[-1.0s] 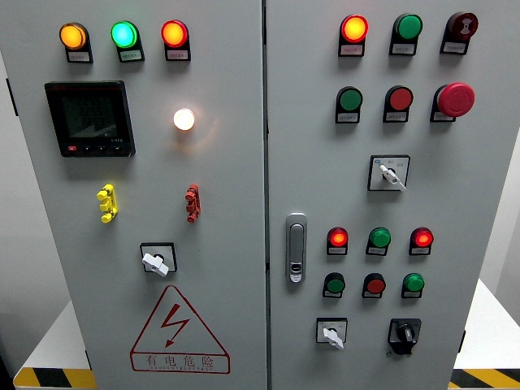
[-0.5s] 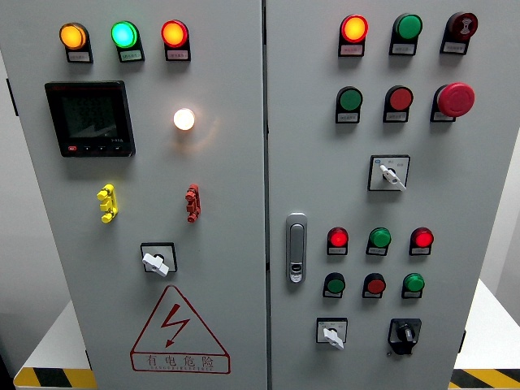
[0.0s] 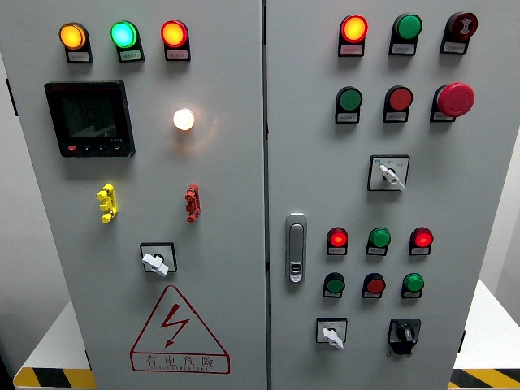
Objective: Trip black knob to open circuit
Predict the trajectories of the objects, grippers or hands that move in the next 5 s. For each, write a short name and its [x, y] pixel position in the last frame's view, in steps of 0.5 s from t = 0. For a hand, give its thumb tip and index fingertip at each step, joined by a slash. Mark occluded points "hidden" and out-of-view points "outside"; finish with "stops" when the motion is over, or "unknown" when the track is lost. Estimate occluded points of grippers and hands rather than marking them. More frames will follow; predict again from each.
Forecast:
robot hand: outside outside outside outside outside outside [409, 388]/[419, 377] [408, 388]/[420, 361] [409, 387]/[419, 350] [405, 387]/[416, 347] [402, 387]/[414, 347]

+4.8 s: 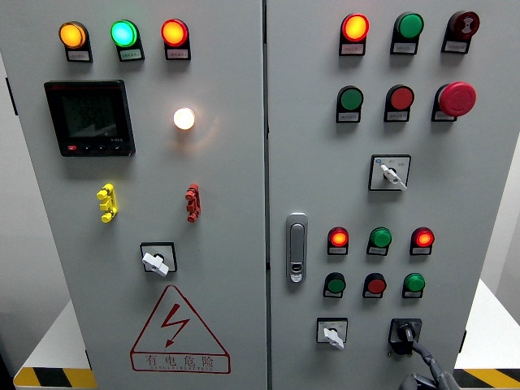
robot hand: [402, 387]/[414, 346] [401, 387]/[414, 348] [397, 388]/[411, 350] [394, 388]/[409, 350] [392, 388]/[407, 350] [388, 388]/[405, 349] [387, 388]/[403, 349] [389, 388]/[403, 351] [398, 388]/[408, 353] [406, 388]/[415, 352] [410, 388]/[423, 357]

